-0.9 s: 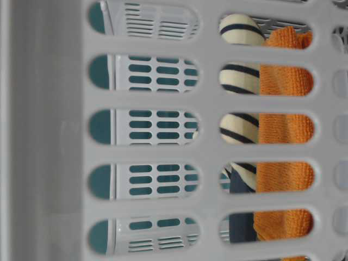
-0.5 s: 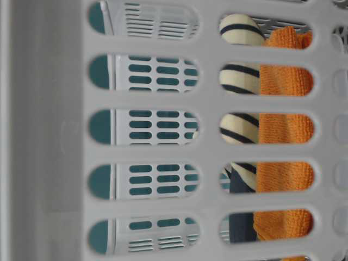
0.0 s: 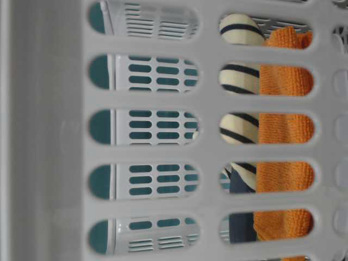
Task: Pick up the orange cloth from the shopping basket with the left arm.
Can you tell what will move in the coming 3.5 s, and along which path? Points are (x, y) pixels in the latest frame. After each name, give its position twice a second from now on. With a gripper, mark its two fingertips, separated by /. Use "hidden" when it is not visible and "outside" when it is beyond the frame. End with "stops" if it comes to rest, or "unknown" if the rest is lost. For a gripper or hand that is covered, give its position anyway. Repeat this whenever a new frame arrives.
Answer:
orange cloth: (284, 144) (284, 144) (283, 145) (277, 151) (271, 157) hidden hidden hidden
black robot gripper: outside outside (258, 161)/(255, 150) (271, 164)/(268, 154) (284, 167)/(282, 158) outside outside outside

